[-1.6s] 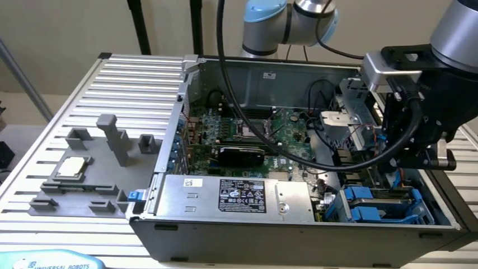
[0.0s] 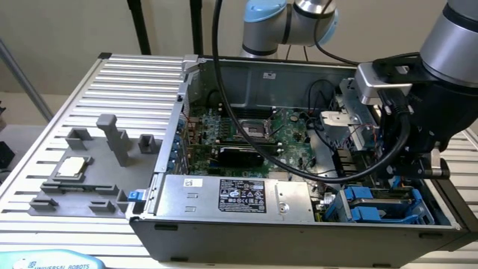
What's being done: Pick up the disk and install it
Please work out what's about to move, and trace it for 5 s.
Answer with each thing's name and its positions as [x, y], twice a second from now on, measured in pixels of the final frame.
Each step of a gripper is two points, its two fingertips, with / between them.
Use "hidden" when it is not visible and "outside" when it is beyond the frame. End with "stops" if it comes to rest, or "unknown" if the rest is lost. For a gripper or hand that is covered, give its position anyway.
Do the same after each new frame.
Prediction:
gripper: [384, 171]/[385, 175] [385, 174]/[387, 178] [386, 177]/[387, 181] [387, 180]/[389, 184] [387, 182]/[389, 186] [387, 183]/[388, 187] [387, 185]/[388, 188] [385, 186]/[387, 190] stops

